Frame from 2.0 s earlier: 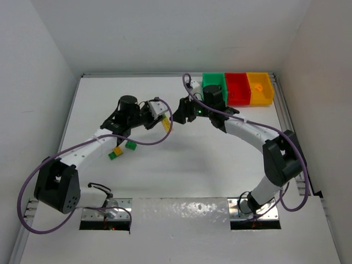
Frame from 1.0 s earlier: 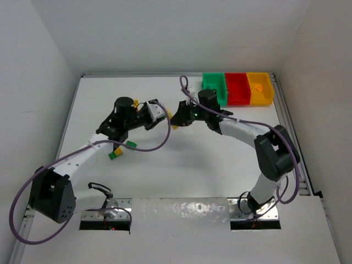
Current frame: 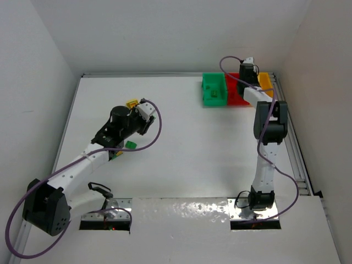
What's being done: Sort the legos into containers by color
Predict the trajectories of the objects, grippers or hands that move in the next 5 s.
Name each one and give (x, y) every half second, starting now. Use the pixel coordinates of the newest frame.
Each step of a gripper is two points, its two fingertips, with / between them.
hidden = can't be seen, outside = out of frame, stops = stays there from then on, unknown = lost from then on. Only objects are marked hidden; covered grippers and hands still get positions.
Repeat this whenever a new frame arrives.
small green lego brick: hidden hidden hidden (168, 107) (182, 102) (186, 105) (188, 108) (188, 108) (188, 108) (189, 108) (203, 98)
robot's left gripper: (149, 116)/(153, 120) (150, 116)/(155, 120) (155, 113)/(159, 118) (164, 103)/(168, 108) (180, 96)/(183, 101) (187, 103)/(189, 110) (187, 104)/(188, 111) (187, 106)/(188, 112) (186, 104)/(188, 114) (177, 98)/(186, 119) (146, 108)/(164, 120)
robot's right gripper: (258, 85)/(260, 85) (263, 80)/(270, 79) (254, 80)/(267, 79) (235, 86)/(249, 85) (222, 96)/(235, 94) (195, 100)/(202, 98) (187, 104)/(194, 102) (187, 106)/(189, 105) (188, 106)/(189, 105) (191, 105)/(192, 104) (219, 72)/(220, 72)

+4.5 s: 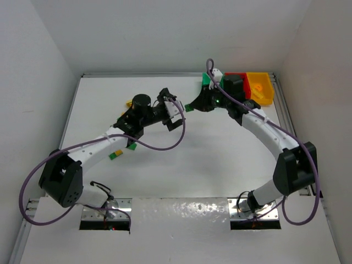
small green lego brick: (189, 108) (203, 98) (216, 87) (217, 87) (217, 87) (217, 87) (217, 87) (217, 87) hidden hidden (217, 87)
square green lego brick: (131, 145) (131, 145) (131, 145) (131, 145) (131, 145) hidden hidden (154, 102) hidden (210, 90) (210, 90)
robot's left gripper: (177, 98)/(186, 119) (146, 108)/(164, 120) (134, 127)/(146, 135) (107, 127)/(123, 132) (80, 140)/(98, 139) (76, 142)/(95, 142) (81, 142)/(98, 142) (99, 145)/(110, 153) (104, 147)/(112, 157) (106, 149)/(113, 160) (108, 151)/(115, 160)
robot's right gripper: (191, 104)/(192, 104) (219, 72)/(220, 72) (214, 78)/(223, 77) (181, 92)/(192, 85) (136, 151)/(143, 140) (127, 148)/(133, 138) (129, 148)/(132, 144) (183, 80)/(188, 79) (212, 84)/(216, 84) (208, 81)/(221, 81) (212, 75)/(225, 75)

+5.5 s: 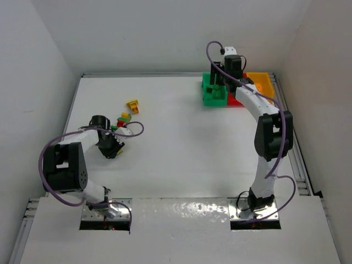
rectangular yellow lego brick: (117, 148) (128, 118) (148, 106) (154, 110) (154, 110) (153, 111) (164, 99) (212, 84) hidden hidden hidden
robot's left gripper: (112, 153)/(115, 157) (121, 121)/(124, 125) (148, 112)/(150, 117) (151, 114)/(152, 120) (152, 115)/(153, 121) (150, 113)/(152, 119) (149, 122)/(150, 128) (146, 124)/(148, 129) stops
robot's right gripper: (212, 78)/(225, 77) (198, 84)/(209, 82) (169, 99)/(177, 92) (152, 106)/(160, 101) (150, 104)/(159, 100) (149, 107)/(152, 106) (150, 104)/(152, 103) (227, 75)/(231, 74) (251, 73)/(254, 72) (261, 74)/(264, 74) (252, 76)/(263, 75)

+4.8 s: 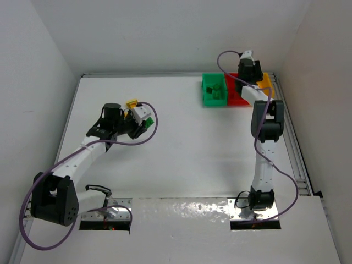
rectangular green lego brick: (149, 122) (150, 121) (151, 119) (151, 119) (151, 119) (178, 100) hidden hidden (217, 91) stops
robot's left gripper: (144, 124)/(147, 129) (144, 123)/(148, 127) (146, 119)/(149, 125) (146, 119)/(149, 124) (147, 119)/(149, 124) (137, 109)/(151, 125) (129, 111)/(139, 115) (120, 106)/(136, 111) (126, 101)/(139, 104) (129, 105)/(139, 107) (130, 104)/(137, 105)
robot's right gripper: (254, 76)/(263, 74) (244, 73)/(258, 71) (175, 90)/(185, 85) (152, 113)/(158, 109) (149, 118)/(150, 118) (161, 107)/(162, 106) (225, 72)/(227, 72) (223, 78)/(225, 78) (216, 83)/(223, 83) (217, 76)/(227, 76) (218, 76)/(228, 76)

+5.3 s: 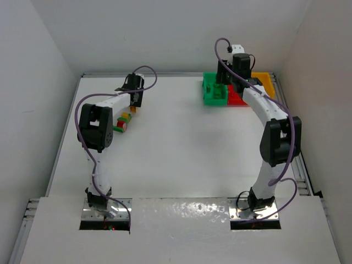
short yellow lego plate: hidden (153, 103) (160, 111) (160, 113) (160, 112) (162, 112) (180, 102) (201, 81) hidden hidden hidden
small green lego brick: hidden (151, 104) (155, 111) (155, 113) (156, 113) (156, 113) (155, 115) (153, 114) (152, 115) stops
chunky yellow lego brick: (133, 108) (147, 107) (151, 113) (150, 114) (150, 114) (149, 114) (149, 116) hidden hidden hidden hidden
robot's left gripper: (131, 103)/(137, 104) (146, 101)/(150, 105) (153, 108)/(154, 115) (152, 112)/(153, 119) (153, 110)/(154, 117) (153, 110)/(154, 117) (152, 114)/(152, 121) (148, 112)/(151, 118) (147, 116)/(150, 122) stops
robot's right gripper: (217, 77)/(228, 76) (202, 86)/(211, 83) (168, 116)/(177, 108) (160, 108)/(168, 104) (158, 112)/(161, 110) (159, 113)/(161, 112) (177, 110)/(179, 109) (228, 70)/(234, 70) (258, 81)/(262, 81) (260, 83)/(265, 83) (256, 83)/(267, 82)

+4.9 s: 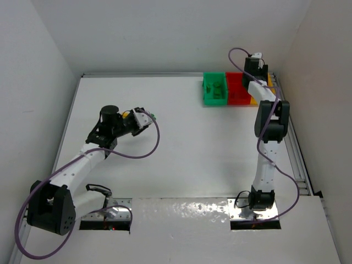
small green lego brick: (153, 117) (156, 118) (160, 120) (162, 122) (163, 123) (163, 123) hidden hidden hidden hidden hidden
robot's left gripper: (147, 116)/(151, 123) (151, 117)/(154, 123) (156, 114)/(157, 121) (160, 122)/(160, 128) (161, 120)/(161, 127) (161, 120)/(162, 127) (158, 121)/(159, 127) (158, 118)/(159, 125) (156, 120)/(158, 126) (157, 119)/(158, 125) (159, 118)/(160, 125)
robot's right gripper: (256, 83)/(267, 82) (241, 77)/(257, 78) (161, 121)/(168, 109) (164, 125)/(167, 112) (163, 130)/(164, 120) (163, 125)/(163, 121) (187, 122)/(189, 118) (209, 71)/(213, 70) (218, 72)/(223, 72) (209, 82)/(224, 80) (179, 105)/(186, 91)

